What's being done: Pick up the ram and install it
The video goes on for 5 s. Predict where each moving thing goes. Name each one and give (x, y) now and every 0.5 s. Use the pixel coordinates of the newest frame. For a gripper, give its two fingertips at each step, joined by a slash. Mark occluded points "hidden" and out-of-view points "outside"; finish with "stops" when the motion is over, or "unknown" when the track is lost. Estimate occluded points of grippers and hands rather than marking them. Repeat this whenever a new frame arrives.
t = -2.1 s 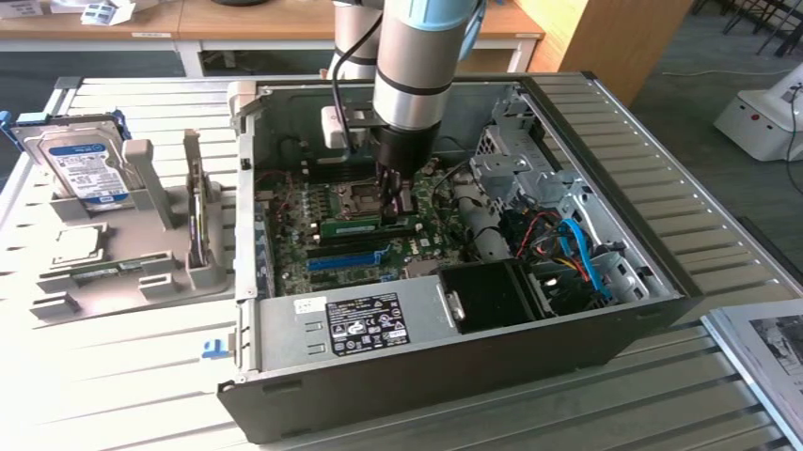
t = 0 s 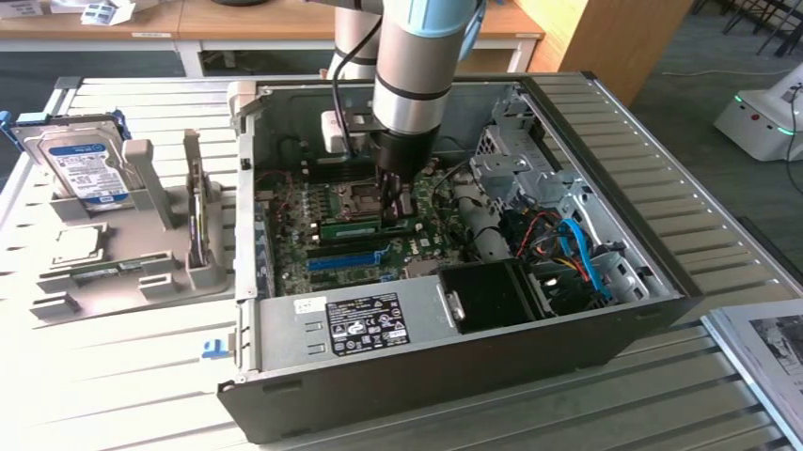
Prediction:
black robot gripper: (389, 227)/(388, 220) (389, 227)/(388, 220) (389, 227)/(388, 221) (389, 228)/(388, 222) (389, 228)/(388, 222) (389, 228)/(388, 219) (390, 225)/(388, 215) (391, 221)/(388, 210) (391, 215)/(389, 205) (392, 212)/(389, 199) (393, 208)/(390, 193)

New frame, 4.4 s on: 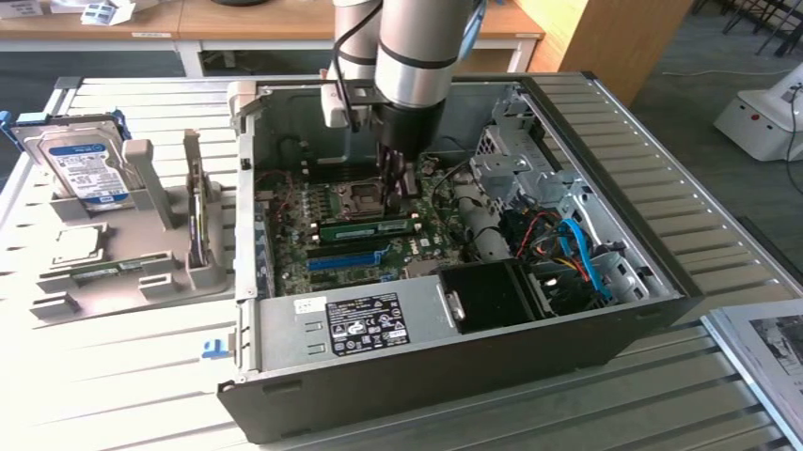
black robot gripper: (391, 213)/(389, 200) (392, 208)/(390, 194) (393, 205)/(390, 188) (393, 202)/(390, 183) (393, 197)/(390, 177) (394, 193)/(391, 170) (395, 189)/(391, 165) (395, 185)/(392, 159) (396, 181)/(393, 153) (396, 176)/(393, 148) (397, 171)/(393, 142)

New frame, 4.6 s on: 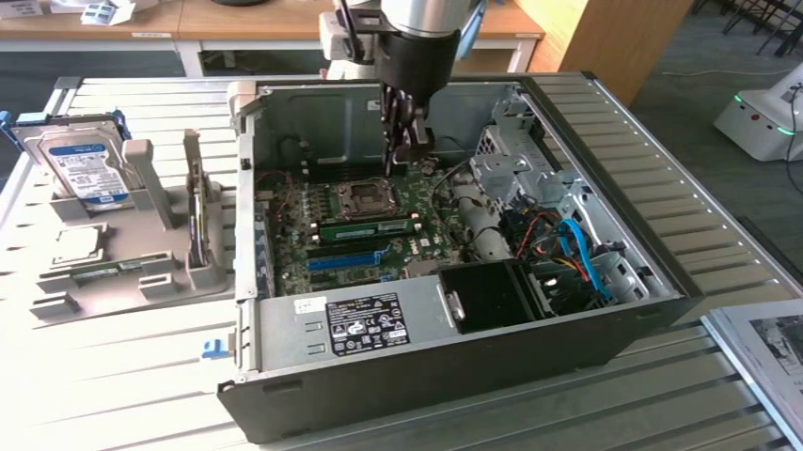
black robot gripper: (397, 175)/(393, 147) (397, 170)/(393, 140) (398, 165)/(394, 134) (398, 163)/(394, 131) (398, 161)/(394, 129) (399, 159)/(395, 126) stops

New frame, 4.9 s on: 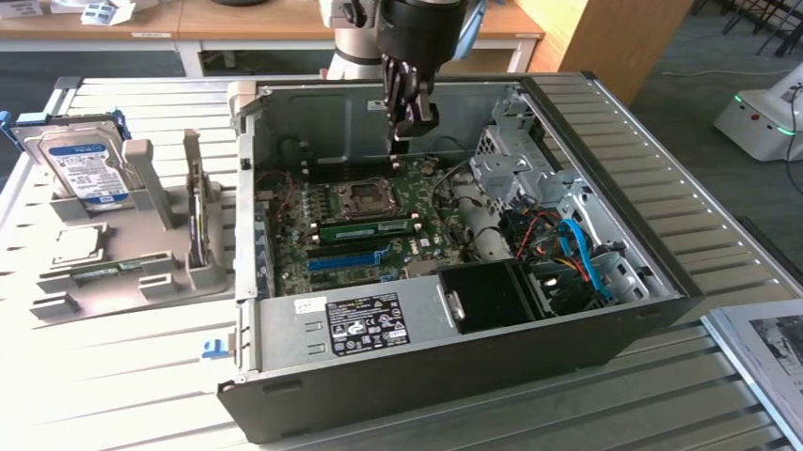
black robot gripper: (399, 154)/(395, 123) (400, 154)/(396, 123) (410, 153)/(407, 122) (424, 152)/(420, 121) (428, 152)/(424, 120) (428, 153)/(424, 121) (428, 155)/(424, 123) (427, 157)/(423, 126) (426, 160)/(422, 129) (425, 163)/(422, 133) (424, 166)/(421, 135)

